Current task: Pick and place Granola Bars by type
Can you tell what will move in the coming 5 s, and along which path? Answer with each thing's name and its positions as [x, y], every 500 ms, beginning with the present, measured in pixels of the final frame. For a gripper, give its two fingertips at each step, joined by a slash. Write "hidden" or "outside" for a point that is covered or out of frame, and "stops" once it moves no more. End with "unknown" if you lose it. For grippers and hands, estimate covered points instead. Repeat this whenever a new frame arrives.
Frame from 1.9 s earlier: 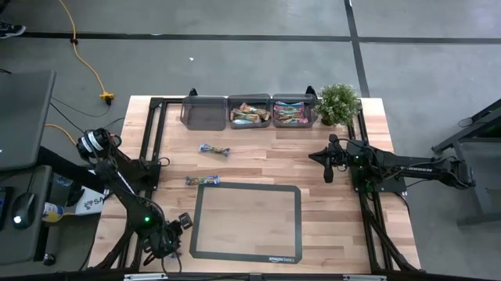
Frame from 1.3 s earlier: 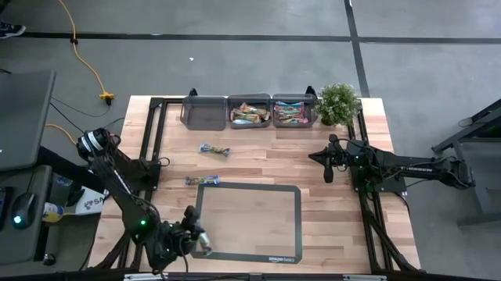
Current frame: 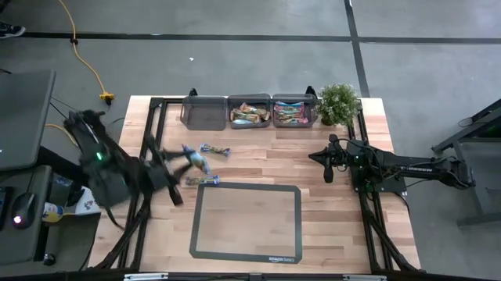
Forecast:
blue-wrapped granola bar: [196, 159] [198, 116] [201, 72] [205, 54] [207, 80] [211, 111] [212, 117] [212, 117] hidden hidden hidden
robot's left gripper: [191, 146]/[195, 154] [170, 96]/[173, 104] [184, 60]/[188, 66] [200, 54]/[203, 59] [198, 67]/[200, 70] [201, 84]/[203, 87] [196, 91]/[198, 95] [204, 103]/[206, 106] [204, 107]/[206, 111] [205, 121]/[207, 124] [212, 129]/[211, 141]

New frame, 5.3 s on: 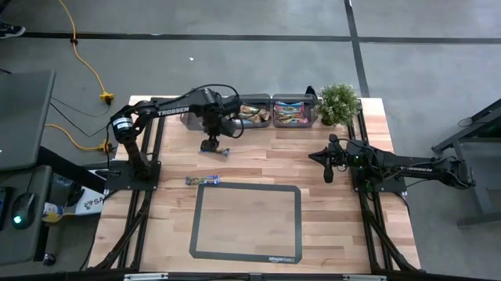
blue-wrapped granola bar: [214, 150] [214, 150] [214, 150] [214, 150] [214, 150] [214, 150] [215, 153] [219, 158] [225, 148] [219, 122] [197, 92]
robot's left gripper: [217, 135]/[215, 147] [212, 145]/[210, 156] [214, 144]/[213, 156] [214, 146]/[213, 158] [216, 151]/[215, 160] [217, 153]/[216, 159] [218, 152]/[218, 157] [220, 158]/[220, 161] [229, 148]/[229, 151] [221, 119]/[222, 122] [194, 89]/[196, 92]

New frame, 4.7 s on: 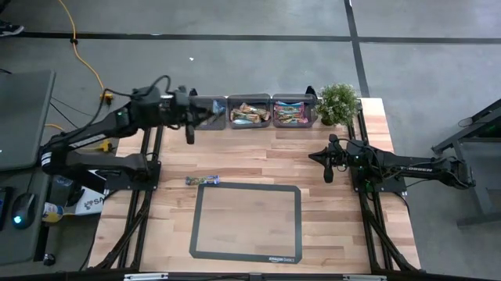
blue-wrapped granola bar: [214, 110] [186, 80] [190, 84] [194, 90] [197, 100] [200, 110] stops
robot's left gripper: [212, 107]/[213, 110] [183, 80]/[187, 82] [189, 85]/[192, 87] [188, 95]/[190, 97] [191, 102]/[193, 104] [204, 112]/[205, 114] [205, 111]/[207, 116] [205, 100]/[208, 110] [205, 101]/[202, 110] [183, 133]/[177, 141] [177, 149]/[173, 158]

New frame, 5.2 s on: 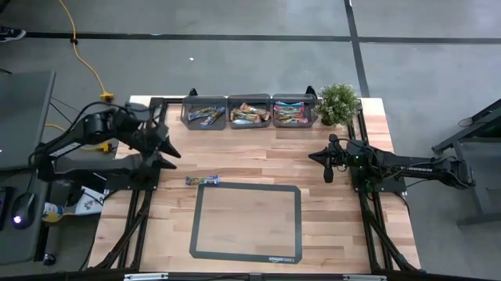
blue-wrapped granola bar: [202, 180] [202, 180] [202, 180] [202, 180] [202, 180] [202, 180] [202, 180] [202, 180] [204, 180] [212, 161] [221, 141]
robot's left gripper: [179, 156]/[176, 166] [191, 173]/[190, 185] [198, 179]/[197, 191] [204, 178]/[204, 190] [204, 176]/[204, 187] [201, 177]/[202, 187] [200, 178]/[200, 188] [200, 180]/[201, 187] [201, 182]/[201, 185] [210, 177]/[210, 181] [224, 157]/[225, 161]

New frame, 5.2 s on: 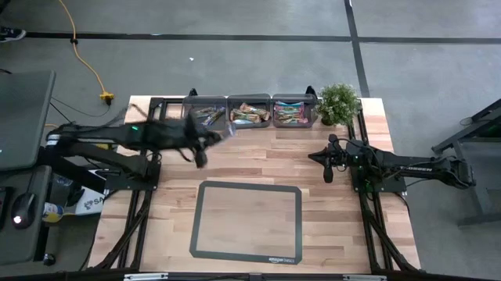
blue-wrapped granola bar: [224, 133] [182, 78] [195, 68] [196, 76] [200, 95] [202, 106] [203, 111] [203, 116] [203, 122] stops
robot's left gripper: [219, 133]/[221, 137] [181, 82]/[184, 85] [188, 71]/[192, 73] [190, 80]/[192, 82] [195, 97]/[197, 99] [197, 105]/[198, 108] [200, 107]/[201, 110] [202, 107]/[204, 114] [203, 106]/[206, 113] [223, 107]/[223, 108] [224, 124]/[224, 124]

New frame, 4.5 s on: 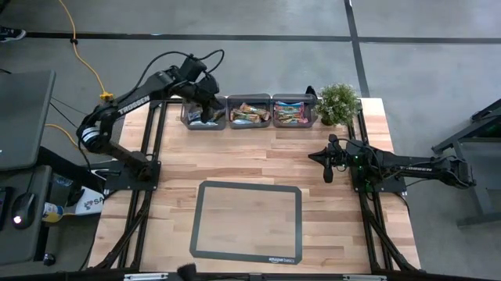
robot's left gripper: [223, 107]/[223, 108] [224, 124]/[224, 124] [193, 132]/[193, 132] [188, 147]/[188, 147] [183, 151]/[183, 151] [182, 154]/[182, 154] [187, 155]/[187, 155] [193, 157]/[193, 157] [197, 154]/[197, 154] [198, 162]/[198, 162] [199, 163]/[199, 163]

